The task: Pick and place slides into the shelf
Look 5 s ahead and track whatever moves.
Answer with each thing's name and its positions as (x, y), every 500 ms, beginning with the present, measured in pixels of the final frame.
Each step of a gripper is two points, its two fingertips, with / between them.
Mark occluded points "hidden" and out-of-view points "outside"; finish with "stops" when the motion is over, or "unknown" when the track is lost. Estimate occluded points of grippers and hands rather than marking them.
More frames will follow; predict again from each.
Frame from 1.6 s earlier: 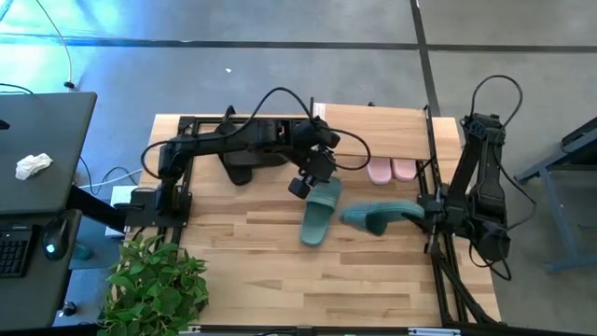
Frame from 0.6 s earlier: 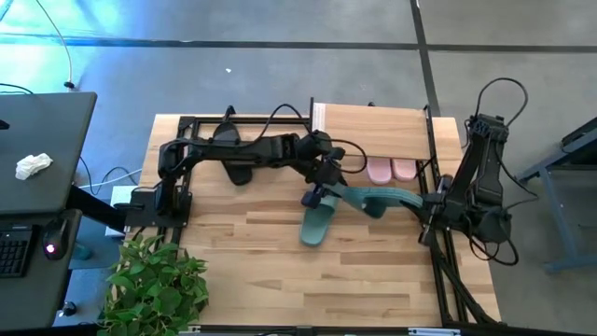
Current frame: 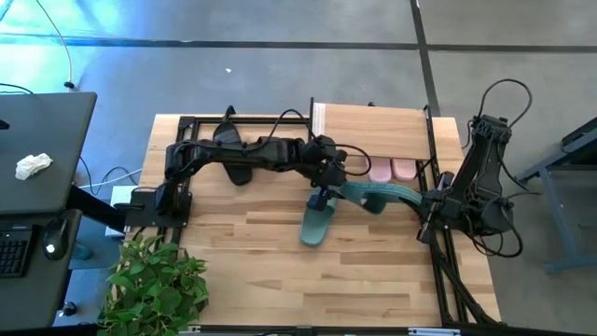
teal slide sandal: (378, 196) (379, 196) (381, 197) (365, 200) (353, 197) (346, 188) (342, 179) (338, 169) (329, 162) (321, 161) (321, 158)
robot's left gripper: (350, 188)/(346, 198) (351, 191)/(350, 196) (350, 194)/(349, 196) (333, 186)/(332, 187) (318, 168)/(317, 170) (311, 161)/(310, 162) (311, 162)/(311, 164) (303, 153)/(303, 155) (286, 146)/(285, 148) (290, 154)/(289, 155) (287, 144)/(286, 145)
robot's right gripper: (401, 196)/(402, 193) (401, 197)/(402, 194) (401, 199)/(403, 193) (409, 215)/(411, 202) (398, 218)/(399, 205) (411, 175)/(412, 160) (406, 109)/(412, 94) (384, 148)/(385, 138) (357, 191)/(352, 186) (345, 187)/(338, 187) (349, 206)/(342, 204)

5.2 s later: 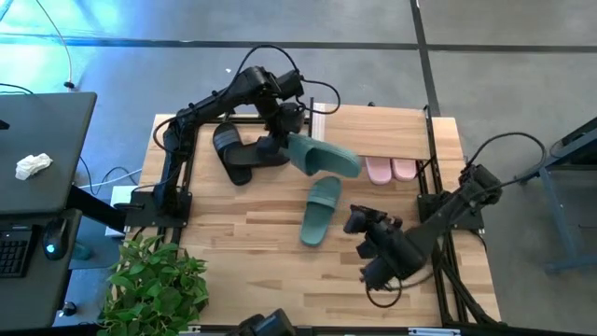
teal slide sandal: (322, 156) (323, 163) (325, 169) (327, 170) (327, 171) (327, 171) (327, 172) (330, 176) (335, 183) (340, 191) (349, 193)
robot's left gripper: (289, 148)/(288, 149) (292, 156)/(291, 157) (293, 160)/(292, 161) (295, 163)/(294, 165) (294, 164)/(294, 165) (294, 164)/(294, 165) (294, 164)/(294, 165) (296, 161)/(292, 167) (298, 159)/(291, 170) (304, 151)/(294, 167) (302, 143)/(294, 162)
robot's right gripper: (359, 208)/(353, 207) (362, 198)/(356, 200) (361, 191)/(354, 193) (367, 187)/(361, 188) (370, 187)/(363, 187) (371, 181)/(361, 183) (363, 181)/(356, 182) (358, 183)/(356, 183) (360, 188)/(359, 187) (366, 203)/(365, 201) (380, 216)/(380, 214)

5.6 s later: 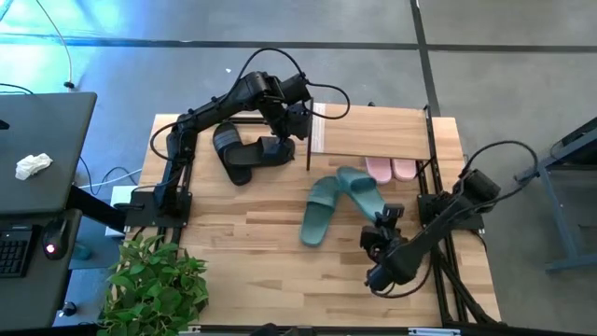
teal slide sandal: (363, 194) (359, 184) (357, 177) (355, 171) (354, 167) (354, 165) (354, 164) (353, 163) stops
robot's right gripper: (376, 216)/(377, 215) (366, 205)/(367, 204) (359, 192)/(360, 190) (353, 179)/(354, 178) (352, 179)/(353, 178) (354, 179)/(355, 178) (353, 182)/(356, 176) (348, 186)/(352, 178) (348, 189)/(353, 177) (350, 192)/(353, 179) (351, 201)/(354, 188)

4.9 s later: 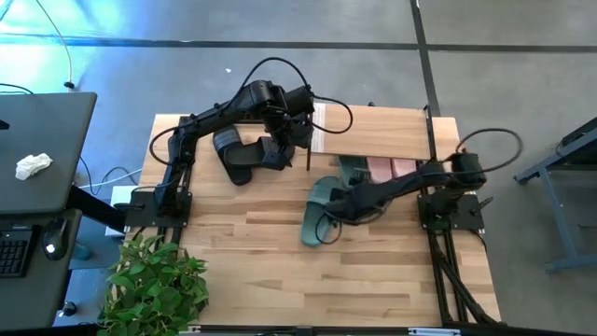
robot's left gripper: (300, 148)/(290, 167) (299, 147)/(290, 166) (299, 146)/(290, 166) (299, 146)/(290, 166) (299, 146)/(290, 166) (299, 146)/(290, 166) (306, 171)/(292, 190) (328, 200)/(314, 219) (317, 201)/(310, 219) (318, 196)/(314, 214) (319, 194)/(314, 212)
robot's right gripper: (350, 198)/(353, 185) (360, 214)/(362, 209) (354, 200)/(354, 200) (352, 199)/(352, 199) (352, 189)/(352, 189) (350, 191)/(350, 191) (356, 195)/(356, 195) (374, 195)/(374, 195) stops

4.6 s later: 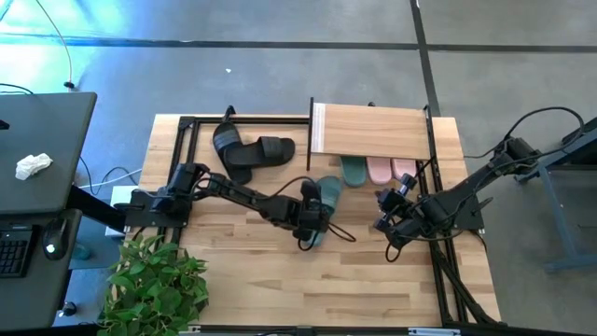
teal slide sandal: (321, 211) (322, 211) (322, 210) (324, 211) (323, 199) (323, 185) (323, 172) (324, 169) stops
robot's left gripper: (319, 195)/(315, 214) (319, 192)/(314, 211) (321, 196)/(319, 202) (323, 197)/(323, 197) (319, 181)/(319, 181) (319, 170)/(319, 170) (318, 160)/(318, 160) (321, 155)/(321, 155) (322, 154)/(323, 157) (322, 154)/(322, 156) (321, 149)/(321, 149)

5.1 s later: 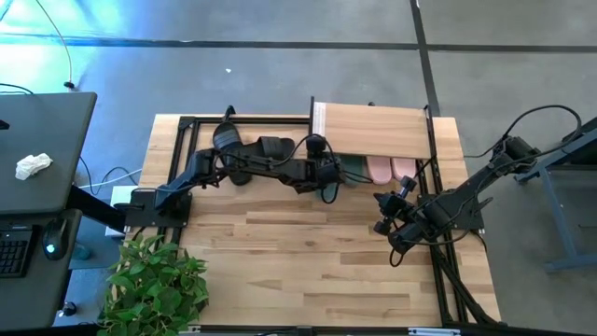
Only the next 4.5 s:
robot's left gripper: (321, 148)/(321, 148) (322, 145)/(322, 145) (324, 150)/(324, 150) (324, 153)/(324, 155) (325, 155)/(324, 162) (328, 160)/(327, 168) (330, 188)/(328, 193) (331, 214)/(331, 214) (329, 204)/(329, 204) (328, 195)/(327, 195)

